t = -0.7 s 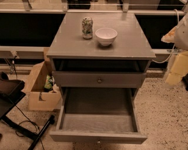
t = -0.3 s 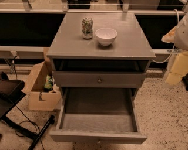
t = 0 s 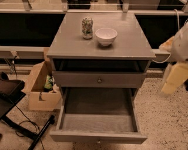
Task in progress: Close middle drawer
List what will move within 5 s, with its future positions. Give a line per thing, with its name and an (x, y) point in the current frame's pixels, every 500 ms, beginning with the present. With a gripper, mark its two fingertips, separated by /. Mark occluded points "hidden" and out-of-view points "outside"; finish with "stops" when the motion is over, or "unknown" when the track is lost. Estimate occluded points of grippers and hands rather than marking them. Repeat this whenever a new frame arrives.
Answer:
robot gripper: (159, 48)/(163, 95) (151, 77)/(148, 117) (140, 108)/(136, 130) (130, 133)/(130, 138) (128, 142)/(128, 146) (122, 145)/(122, 147) (115, 148)/(116, 149) outside outside outside outside

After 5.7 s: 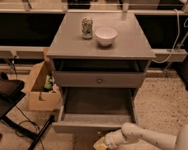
gray wooden drawer: (98, 109) (98, 105) (98, 102) (98, 101) (98, 98) (99, 95) (99, 93) stops
robot gripper: (94, 145)/(96, 149) (93, 137)/(95, 140) (95, 129)/(97, 132) (94, 128)/(96, 131) (95, 126)/(97, 129) (96, 120)/(98, 123) (98, 111)/(99, 114) (98, 105)/(100, 108) (97, 113)/(99, 116) (103, 120)/(106, 123) (112, 127)/(115, 130)

